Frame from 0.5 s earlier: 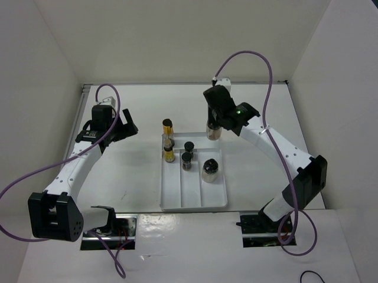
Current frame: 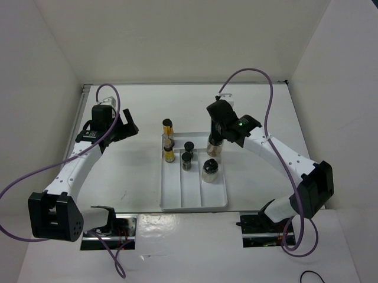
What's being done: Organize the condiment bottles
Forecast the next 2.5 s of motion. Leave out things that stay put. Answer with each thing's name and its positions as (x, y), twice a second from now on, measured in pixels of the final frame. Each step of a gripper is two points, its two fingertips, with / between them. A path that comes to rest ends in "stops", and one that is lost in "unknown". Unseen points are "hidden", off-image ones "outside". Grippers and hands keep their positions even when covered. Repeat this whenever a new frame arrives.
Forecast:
clear round jar with black lid: (214, 146) (212, 152) (209, 153) stops
robot's right gripper: (214, 132)/(219, 132) (211, 140)/(216, 140) (208, 140)/(213, 140) (204, 141)/(215, 141) (201, 129)/(221, 129) (218, 91)/(239, 94)

